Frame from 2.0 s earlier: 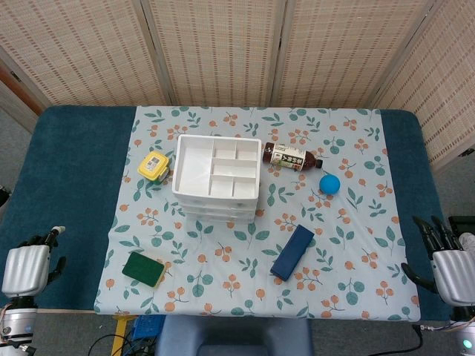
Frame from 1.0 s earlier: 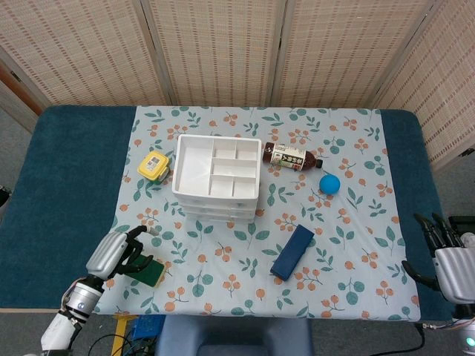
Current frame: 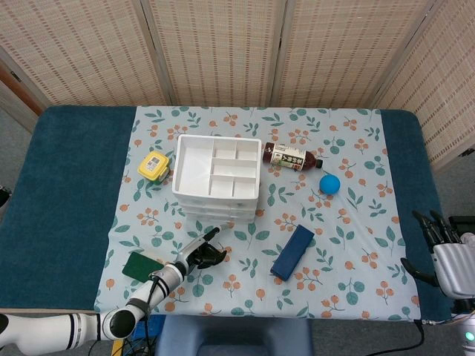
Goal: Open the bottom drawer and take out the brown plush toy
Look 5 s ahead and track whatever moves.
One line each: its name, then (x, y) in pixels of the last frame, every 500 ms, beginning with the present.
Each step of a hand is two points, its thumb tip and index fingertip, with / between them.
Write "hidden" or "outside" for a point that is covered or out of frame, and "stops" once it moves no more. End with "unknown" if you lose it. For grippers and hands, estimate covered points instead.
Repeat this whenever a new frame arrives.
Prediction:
left robot hand: (226, 251)/(226, 226) (228, 245)/(226, 224) (229, 238)/(226, 222) (228, 235)/(226, 221) (226, 231)/(223, 219) (226, 229)/(224, 218) (226, 227)/(225, 217) (227, 228)/(226, 218) (225, 231)/(229, 222) (221, 238)/(227, 226) (214, 247)/(216, 227)

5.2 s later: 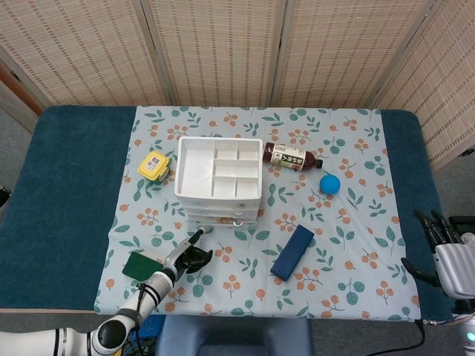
clear plastic bottom drawer: (222, 215) (222, 215) (222, 215) (222, 217) (222, 221) (222, 229) (222, 235) stops
brown plush toy keychain: (224, 215) (224, 215) (224, 215) (224, 217) (223, 220) (223, 228) (223, 234) stops
left robot hand: (212, 251)/(212, 227) (207, 248)/(201, 222) (205, 243)/(201, 219) (204, 244)/(201, 222) (203, 248)/(203, 228) (202, 258)/(203, 238) (200, 265)/(203, 243) (196, 263)/(202, 236) (194, 255)/(208, 231) (201, 244)/(220, 222) (217, 245)/(235, 229)
right robot hand: (402, 258)/(414, 211) (403, 259)/(415, 211) (404, 259)/(417, 212) (404, 260)/(417, 212) (404, 260)/(416, 213) (403, 259)/(415, 213) (403, 258)/(415, 211) (407, 258)/(420, 210) (411, 259)/(425, 210) (413, 261)/(428, 212) (415, 262)/(429, 213)

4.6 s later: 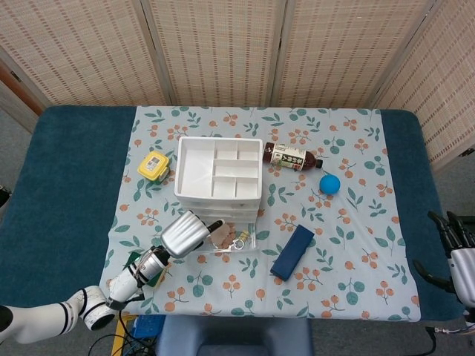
brown plush toy keychain: (223, 234) (223, 234) (223, 234) (223, 234) (223, 234) (223, 235) (223, 238) (221, 240) (218, 241) (203, 242) (166, 237)
left robot hand: (203, 243)/(224, 222) (220, 245)/(237, 231) (221, 244)/(235, 228) (222, 244)/(235, 230) (222, 244)/(234, 230) (223, 244)/(233, 231) (222, 244)/(232, 233) (220, 244)/(230, 234) (215, 242)/(226, 235) (198, 239)/(211, 225) (154, 236)/(171, 215)

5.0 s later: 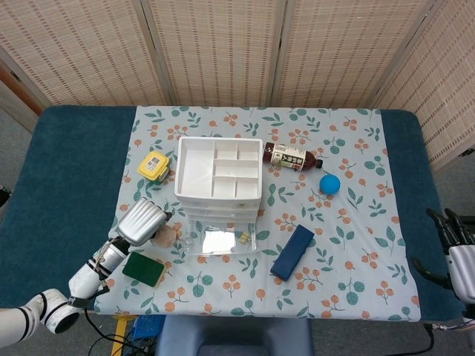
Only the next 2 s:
brown plush toy keychain: (166, 237) (158, 235) (150, 233) (146, 232) (145, 232)
left robot hand: (154, 236)/(171, 215) (145, 235)/(161, 213) (137, 233)/(151, 207) (109, 234)/(116, 198) (74, 244)/(70, 203)

